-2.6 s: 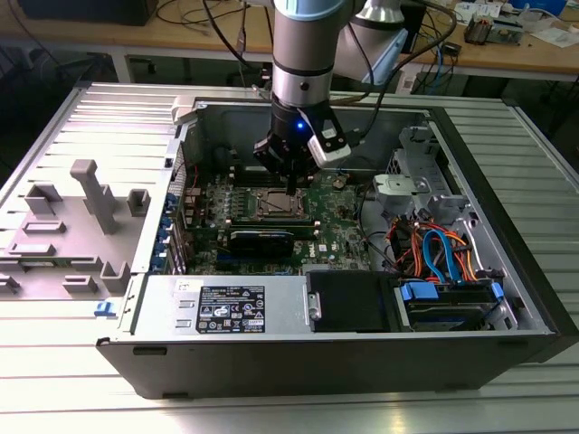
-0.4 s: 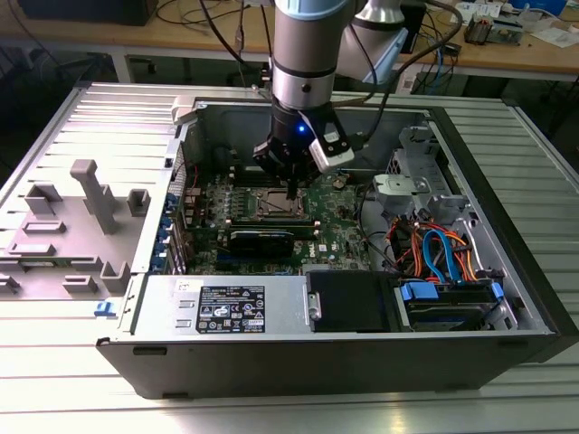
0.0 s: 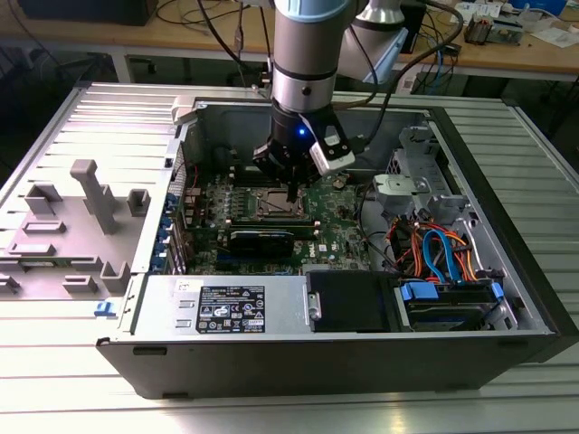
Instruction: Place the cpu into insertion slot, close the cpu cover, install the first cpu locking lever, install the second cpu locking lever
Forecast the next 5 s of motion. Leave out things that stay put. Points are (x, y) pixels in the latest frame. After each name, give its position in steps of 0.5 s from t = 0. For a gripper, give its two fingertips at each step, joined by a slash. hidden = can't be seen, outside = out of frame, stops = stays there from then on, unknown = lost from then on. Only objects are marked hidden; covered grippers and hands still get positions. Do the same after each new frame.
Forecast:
gripper: (292, 197)/(292, 197) (292, 196)/(292, 196) (292, 196)/(292, 196) (292, 198)/(292, 198) (293, 200)/(292, 200) (293, 200)/(292, 200) (290, 201)/(289, 201) (285, 202)/(284, 202) (281, 204)/(280, 204) (274, 204)/(274, 204) (270, 204)/(269, 205)

